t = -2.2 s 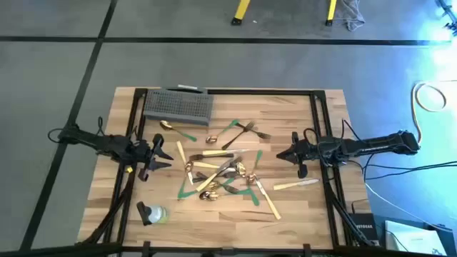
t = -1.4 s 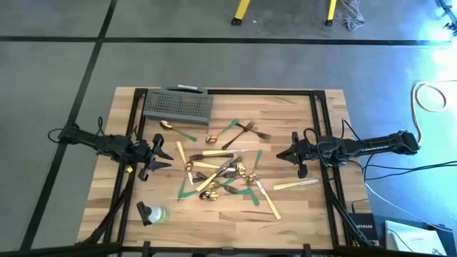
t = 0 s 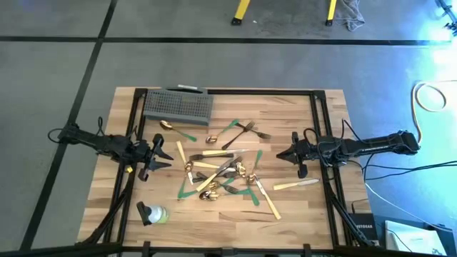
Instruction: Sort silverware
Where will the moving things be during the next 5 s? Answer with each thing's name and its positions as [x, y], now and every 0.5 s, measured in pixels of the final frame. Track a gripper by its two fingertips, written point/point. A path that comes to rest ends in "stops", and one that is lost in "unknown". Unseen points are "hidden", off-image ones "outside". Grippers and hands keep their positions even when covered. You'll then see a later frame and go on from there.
robot's right gripper: [276, 157]/[276, 157] [276, 157]/[276, 157] [276, 157]/[276, 157] [276, 157]/[276, 157] [276, 157]/[276, 157] [276, 157]/[276, 157] [276, 157]/[276, 157] [276, 153]/[276, 153] [276, 152]/[276, 152] [276, 151]/[276, 150] [277, 143]/[278, 141]

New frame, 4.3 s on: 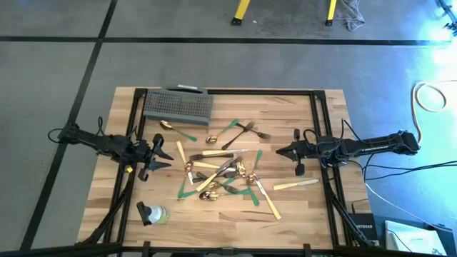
robot's right gripper: [276, 152]/[276, 152] [276, 148]/[276, 145] [277, 136]/[277, 134] [252, 112]/[253, 110] [210, 97]/[211, 96] [196, 96]/[201, 90] [202, 98]/[209, 92] [204, 108]/[208, 102] [205, 110]/[208, 104] [207, 108]/[208, 105] [208, 113]/[209, 112]

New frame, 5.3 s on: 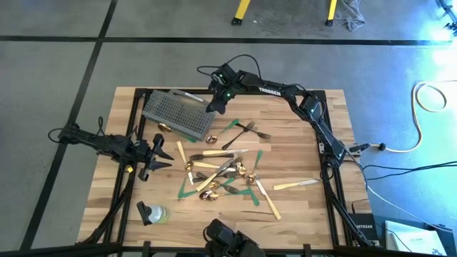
gray mesh cutlery basket: [179, 114] [179, 115] [179, 116] [178, 121] [177, 123] [177, 125] [176, 125] [176, 126] [172, 124] [178, 109] [191, 84]
green-handled gold spoon: [176, 133] [176, 134] [175, 135] [170, 140] [169, 142] [167, 144] stops
cream-handled knife: [185, 162] [185, 162] [185, 162] [182, 164] [181, 165] [180, 165] stops
robot's right gripper: [206, 111]/[206, 109] [204, 113]/[206, 111] [202, 117]/[206, 115] [199, 128]/[202, 126] [199, 133]/[203, 130] [196, 139]/[199, 136] [190, 139]/[193, 138] [188, 140]/[189, 140] [187, 139]/[187, 139] [186, 128]/[186, 128] [203, 104]/[203, 104]

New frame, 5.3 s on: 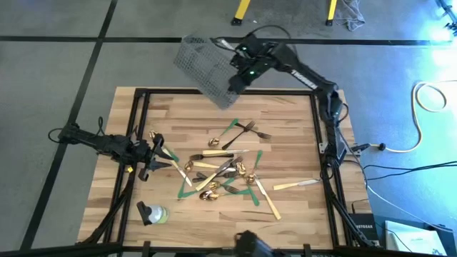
gray mesh cutlery basket: [211, 71] [246, 69] [275, 86] [290, 107] [281, 112] [268, 111] [261, 109] stops
robot's right gripper: [229, 90]/[229, 90] [265, 89]/[265, 89] [295, 112]/[295, 112] [303, 137]/[303, 137] [294, 140]/[294, 140] [281, 139]/[281, 139] [273, 132]/[273, 132] [270, 132]/[270, 131] [269, 133]/[272, 129] [274, 129]/[278, 123] [268, 155]/[271, 148]

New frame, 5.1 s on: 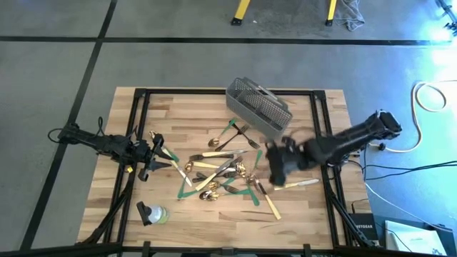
robot's right gripper: [269, 166]/[271, 160] [282, 197]/[280, 190] [277, 191]/[276, 184] [278, 190]/[276, 183] [278, 191]/[277, 184] [278, 192]/[277, 185] [279, 189]/[278, 185] [277, 188]/[277, 185] [274, 190]/[274, 186] [265, 188]/[264, 185] [257, 162]/[256, 158]

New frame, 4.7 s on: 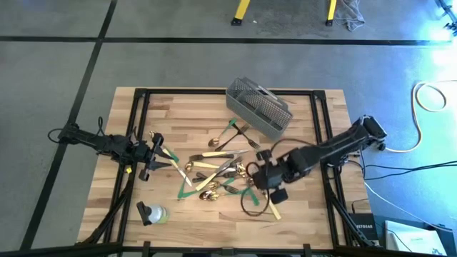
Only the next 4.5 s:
cream-handled knife: hidden [272, 141] [273, 123] [275, 115] [275, 116] [273, 121] stops
robot's right gripper: [261, 180]/[259, 177] [259, 145]/[258, 141] [259, 118]/[259, 114] [268, 110]/[269, 107] [268, 110]/[269, 107] [269, 109]/[271, 104] [268, 114]/[270, 106] [262, 170]/[263, 163] [279, 206]/[282, 200] [271, 214]/[276, 208]

